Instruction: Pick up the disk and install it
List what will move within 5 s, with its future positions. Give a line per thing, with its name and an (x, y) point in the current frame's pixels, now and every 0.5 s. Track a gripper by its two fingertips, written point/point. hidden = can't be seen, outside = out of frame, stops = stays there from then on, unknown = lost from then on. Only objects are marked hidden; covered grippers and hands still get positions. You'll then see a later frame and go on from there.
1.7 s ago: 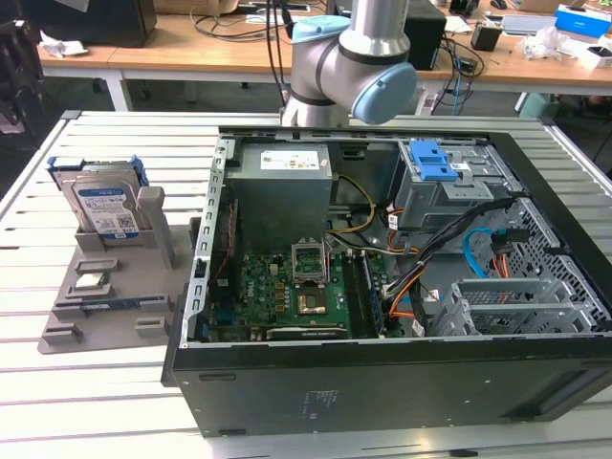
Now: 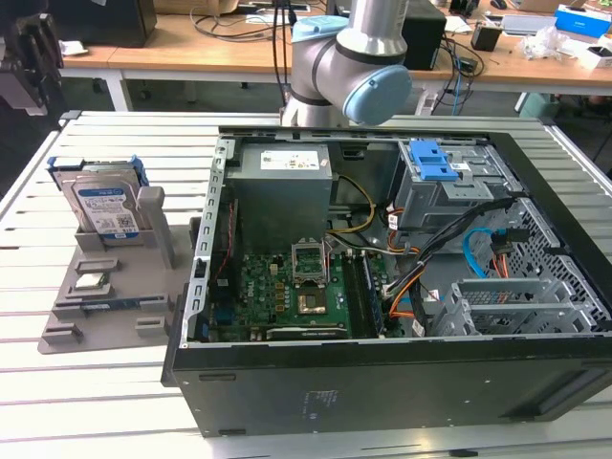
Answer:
gripper: (60, 112)/(52, 130) (62, 116)/(54, 133) (63, 118)/(55, 136) (65, 122)/(58, 140) (67, 127)/(60, 145) (69, 131)/(62, 149) (67, 137)/(60, 156) (69, 149)/(61, 167) (74, 157)/(67, 176) (77, 162)/(71, 181) (84, 169)/(78, 187)

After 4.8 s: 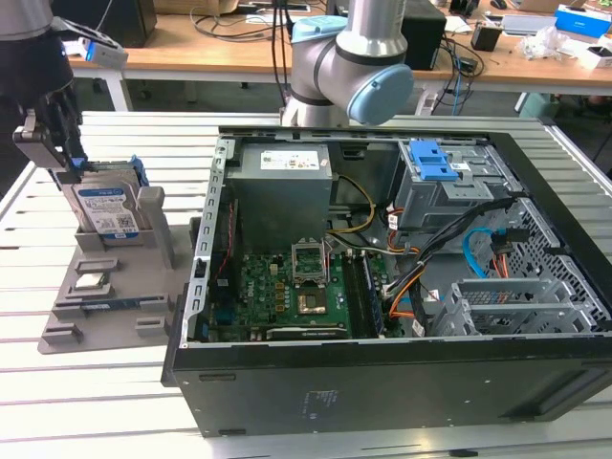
gripper: (80, 165)/(74, 184) (87, 171)/(81, 189) (95, 176)/(90, 195) (99, 180)/(94, 199) (101, 182)/(95, 200) (100, 184)/(96, 199) (100, 185)/(97, 198) (100, 185)/(97, 198) (100, 185)/(97, 198) (99, 180)/(95, 193) (97, 176)/(93, 189)

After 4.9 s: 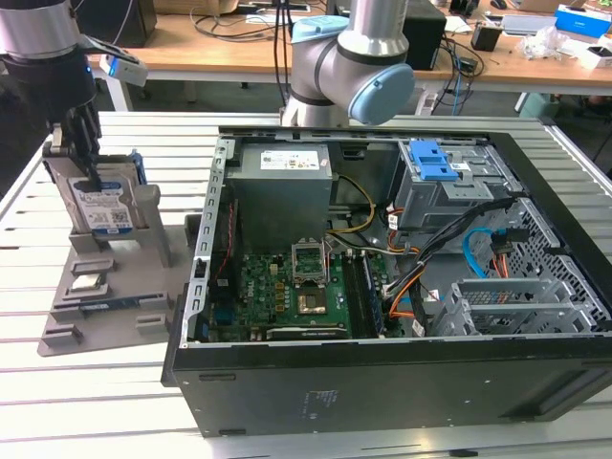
hard disk in blue caddy: (101, 197) (99, 193) (95, 189) (90, 185) (88, 181) (86, 176) (83, 169) (79, 161) (75, 153) (70, 142) (67, 131)
gripper: (98, 177)/(94, 190) (95, 171)/(91, 184) (93, 166)/(89, 179) (91, 161)/(87, 174) (89, 156)/(85, 169) (87, 150)/(82, 163) (84, 142)/(79, 155) (80, 132)/(75, 145) (76, 122)/(71, 135) (72, 112)/(67, 124) (68, 100)/(62, 112)

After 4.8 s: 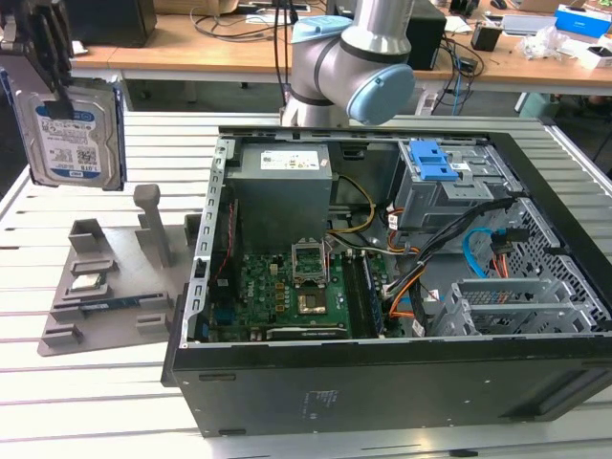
hard disk in blue caddy: (68, 135) (65, 126) (62, 118) (59, 110) (56, 101) (53, 93) (48, 82) (44, 71) (40, 62) (36, 51) (32, 39)
gripper: (70, 105)/(64, 117) (66, 96)/(60, 108) (63, 86)/(57, 98) (60, 78)/(53, 89) (57, 68)/(50, 80) (52, 56)/(45, 67) (48, 46)/(41, 57) (43, 31)/(35, 42) (40, 22)/(32, 32) (36, 10)/(27, 19) outside/(22, 5)

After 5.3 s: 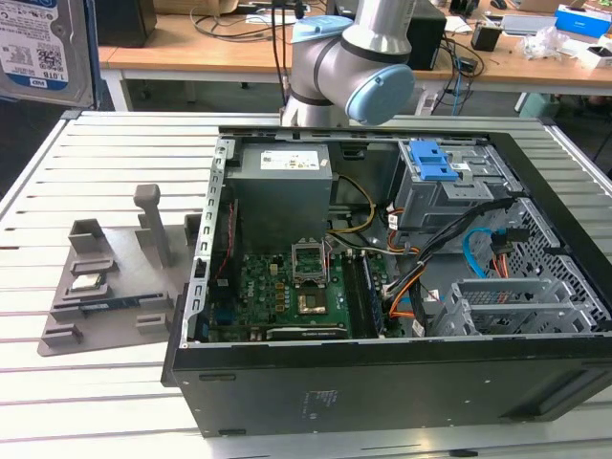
hard disk in blue caddy: (30, 32) (24, 18) (20, 8) (18, 2) (19, 2) (19, 2) (19, 2) (19, 2) (21, 2) (30, 2) (43, 2)

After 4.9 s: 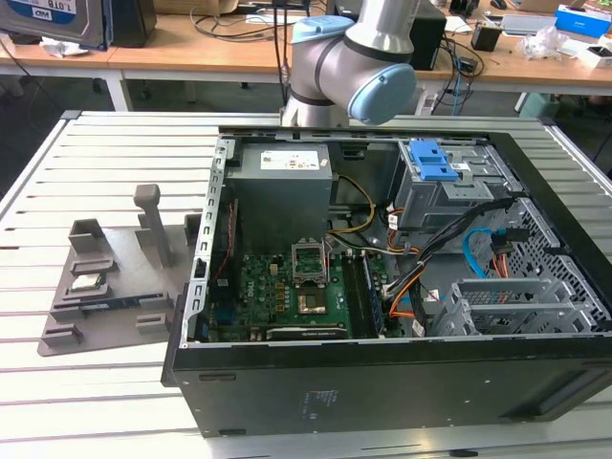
hard disk in blue caddy: (40, 2) (56, 2) (62, 2) (73, 6) (84, 11) (93, 21) (102, 32) (107, 41) (115, 53) (124, 60) (140, 60)
gripper: outside outside outside outside outside outside outside outside/(105, 3) (118, 12)/(114, 21) (126, 17)/(122, 27) (141, 17)/(138, 27)

